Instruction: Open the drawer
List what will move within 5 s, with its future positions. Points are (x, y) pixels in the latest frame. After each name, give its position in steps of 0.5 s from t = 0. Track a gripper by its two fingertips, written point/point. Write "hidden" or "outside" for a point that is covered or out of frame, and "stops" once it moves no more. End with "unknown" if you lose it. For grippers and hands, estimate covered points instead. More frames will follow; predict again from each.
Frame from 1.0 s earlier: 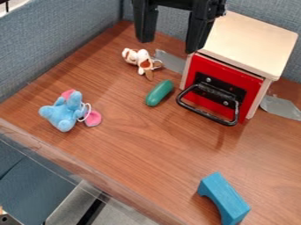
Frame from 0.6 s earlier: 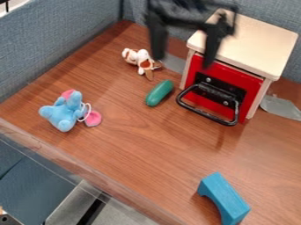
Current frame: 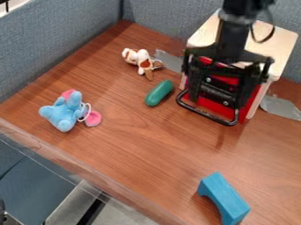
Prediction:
red drawer with black handle: (220, 88) (220, 88) (220, 88) (220, 88) (220, 88) (220, 88) (220, 88) (219, 89) (218, 91) (216, 94) (214, 96)
black robot gripper: (193, 101)/(239, 109) (185, 118)/(227, 119) (189, 106)/(228, 102) (188, 108)/(222, 98) (181, 123)/(214, 113) (181, 122)/(212, 114) (180, 122)/(211, 114) (179, 123)/(206, 116) (178, 126)/(200, 119) (176, 128)/(194, 122) (174, 132)/(189, 126)

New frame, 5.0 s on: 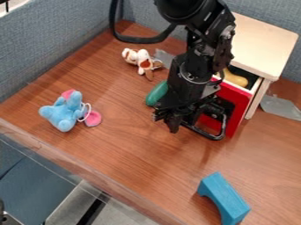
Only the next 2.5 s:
red drawer with black handle: (214, 96) (212, 99) (210, 103) (208, 106) (206, 108) (211, 112)
black robot gripper: (174, 132)/(189, 126) (171, 138)/(186, 131) (166, 144)/(182, 137) (163, 149)/(178, 142) (159, 151)/(175, 145) (165, 163)/(190, 155)

